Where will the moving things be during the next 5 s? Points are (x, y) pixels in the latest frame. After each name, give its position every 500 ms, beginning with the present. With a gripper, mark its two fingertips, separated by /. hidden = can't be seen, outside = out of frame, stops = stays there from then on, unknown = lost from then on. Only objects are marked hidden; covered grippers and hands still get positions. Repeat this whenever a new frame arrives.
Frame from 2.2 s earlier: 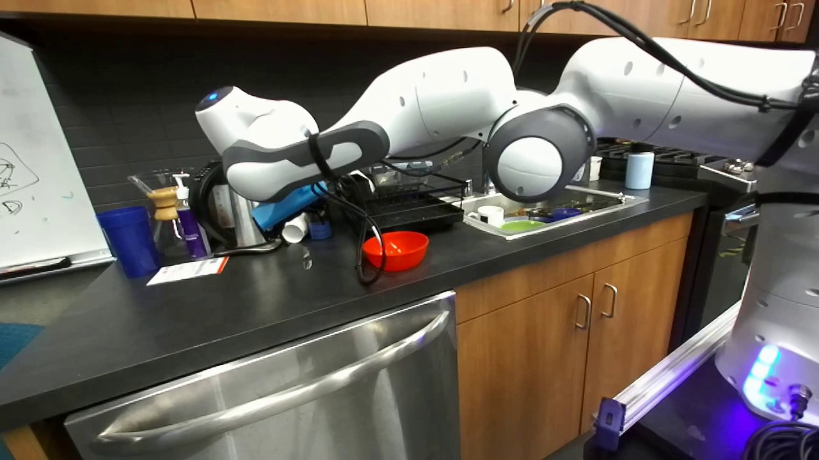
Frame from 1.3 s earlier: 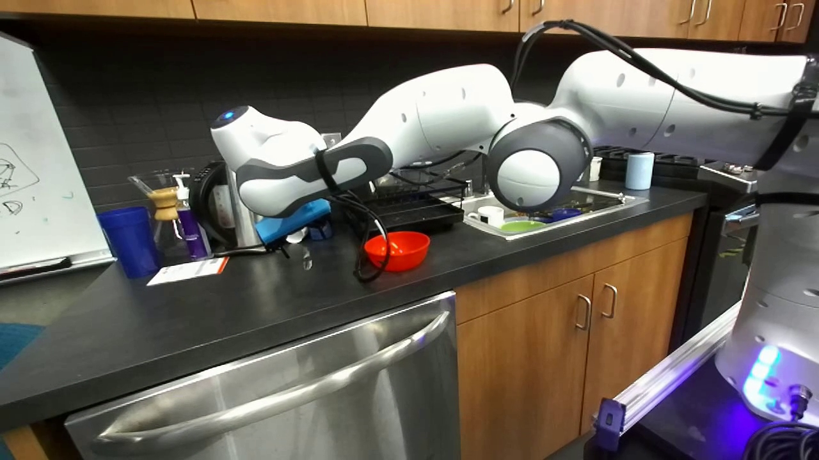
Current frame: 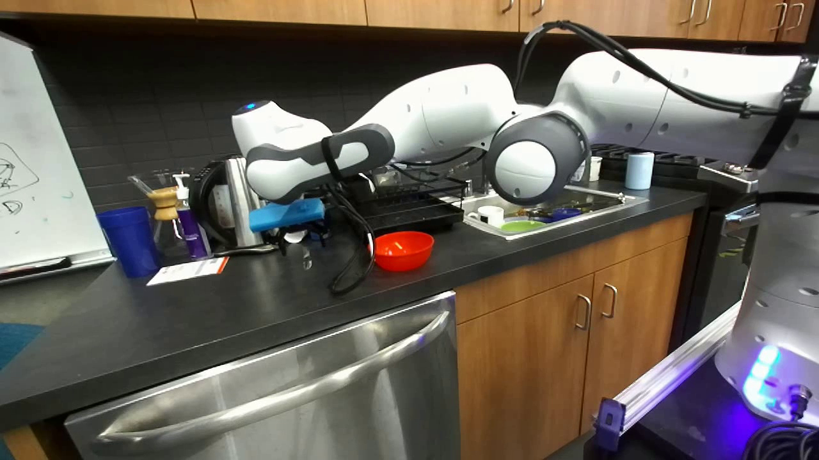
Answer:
spoon: (306, 257) (306, 257) (306, 257) (303, 257) (300, 258) (298, 258) (298, 258) (291, 252) (282, 241) (279, 219) (285, 187)
gripper: (323, 244)/(287, 252) (320, 248)/(283, 255) (321, 251)/(284, 258) (309, 253)/(285, 257) (307, 253)/(287, 257) (301, 254)/(293, 255) (301, 254)/(293, 255) (295, 249)/(288, 249) (285, 238)/(278, 239) (280, 208)/(273, 209) (287, 172)/(280, 172)

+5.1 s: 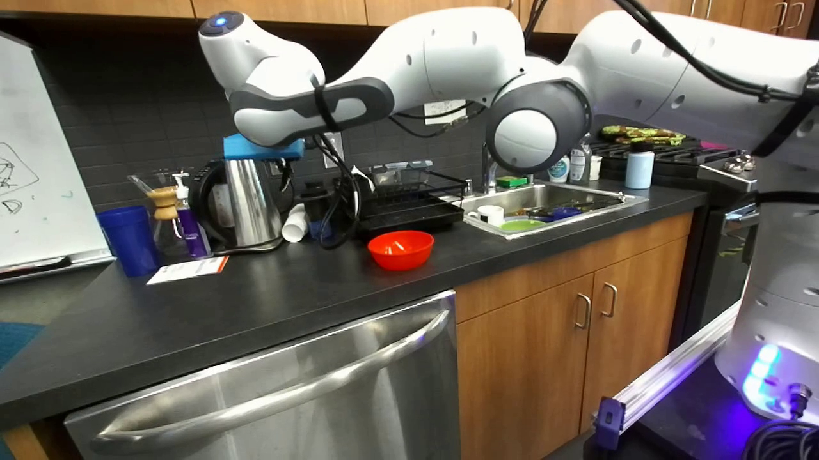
spoon: (285, 183) (308, 168) (327, 158) (342, 159) (349, 167) (355, 175) (356, 180) (358, 180) stops
gripper: (290, 168)/(283, 168) (315, 152)/(308, 152) (335, 140)/(329, 140) (352, 140)/(346, 140) (359, 146)/(353, 147) (359, 154)/(354, 155) (361, 157)/(356, 157) (363, 150)/(358, 151) (362, 147)/(357, 148) (361, 150)/(356, 151) (365, 153)/(360, 154)

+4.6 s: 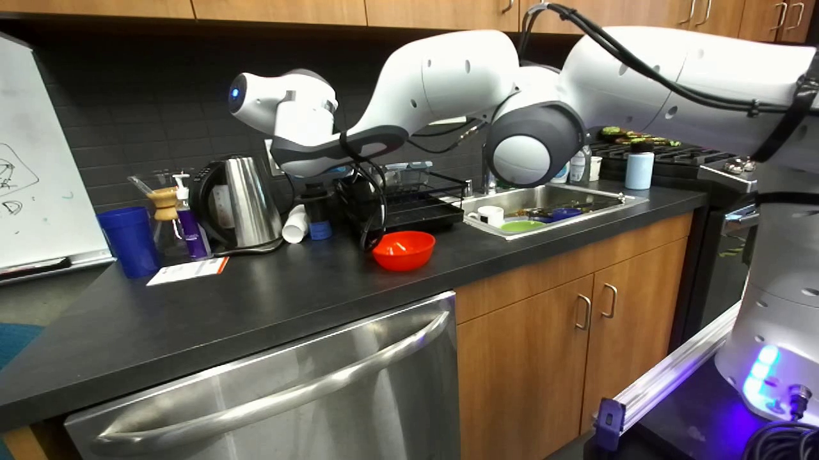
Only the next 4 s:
gripper: (361, 151)/(356, 153) (366, 153)/(361, 154) (372, 150)/(355, 154) (369, 139)/(342, 146) (340, 112)/(308, 116) (297, 105)/(258, 109) (259, 114)/(212, 119) (251, 127)/(202, 139) (264, 121)/(218, 143)

